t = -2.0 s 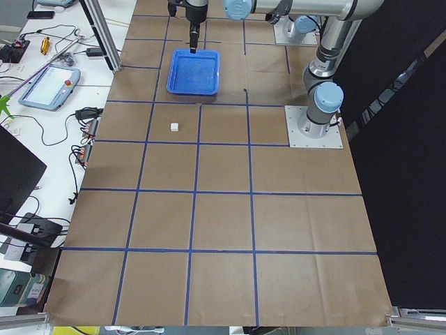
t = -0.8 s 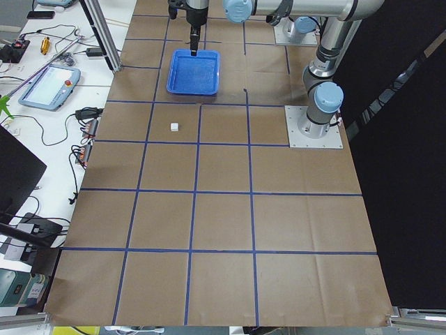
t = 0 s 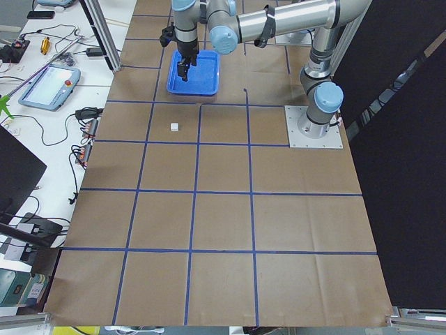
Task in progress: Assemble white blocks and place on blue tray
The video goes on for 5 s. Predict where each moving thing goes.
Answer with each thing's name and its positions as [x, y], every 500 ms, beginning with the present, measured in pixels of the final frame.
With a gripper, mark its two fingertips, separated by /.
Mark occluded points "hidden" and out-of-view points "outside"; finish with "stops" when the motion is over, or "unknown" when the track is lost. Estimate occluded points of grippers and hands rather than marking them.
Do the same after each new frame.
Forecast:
white block: [174, 127] [174, 127] [174, 127] [174, 127] [174, 127] [175, 126] [175, 126] [176, 114] [181, 98] [188, 86] [196, 73]
robot's left gripper: [185, 81]/[194, 67] [169, 102]/[185, 92] [167, 118]/[185, 114] [167, 127]/[185, 126] [165, 127]/[183, 128] [164, 126]/[181, 127] [173, 127]/[180, 127] [173, 121]/[180, 121] [178, 87]/[185, 87] [192, 75]/[198, 75] [195, 74]/[201, 74]
robot's right gripper: outside outside outside outside outside [201, 12]/[186, 13] [197, 27]/[182, 28] [199, 35]/[185, 34] [202, 37]/[188, 35] stops

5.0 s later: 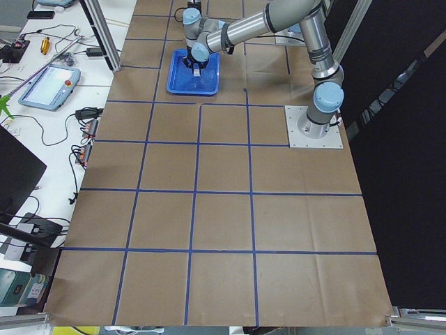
white block: hidden hidden hidden hidden hidden [194, 32] [193, 41] [191, 55] [189, 62] [188, 65] [188, 67]
robot's left gripper: [195, 74]/[201, 74] [192, 75]/[198, 75] [188, 74]/[202, 75] [186, 72]/[202, 72] [183, 62]/[200, 61] [188, 45]/[205, 41] [195, 40]/[208, 31] [196, 41]/[203, 30] [201, 46]/[205, 33] stops
robot's right gripper: [203, 37]/[191, 36] [201, 38]/[193, 37] [199, 38]/[194, 37] [194, 30]/[189, 29] [196, 22]/[190, 21] [199, 29]/[193, 28] [198, 45]/[192, 43] [197, 57]/[191, 56] [191, 63]/[185, 61] [191, 65]/[186, 64] [192, 67]/[187, 66]

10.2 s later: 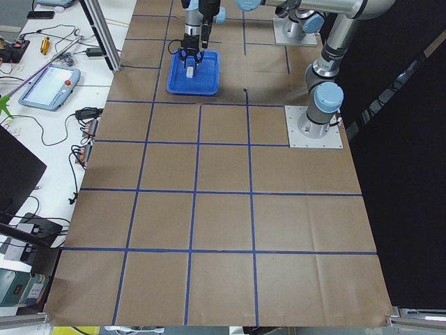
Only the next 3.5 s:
robot's right gripper: [197, 71]/[187, 69] [199, 70]/[184, 67] [199, 65]/[184, 63] [202, 47]/[187, 45] [205, 24]/[193, 18] [207, 4]/outside outside outside

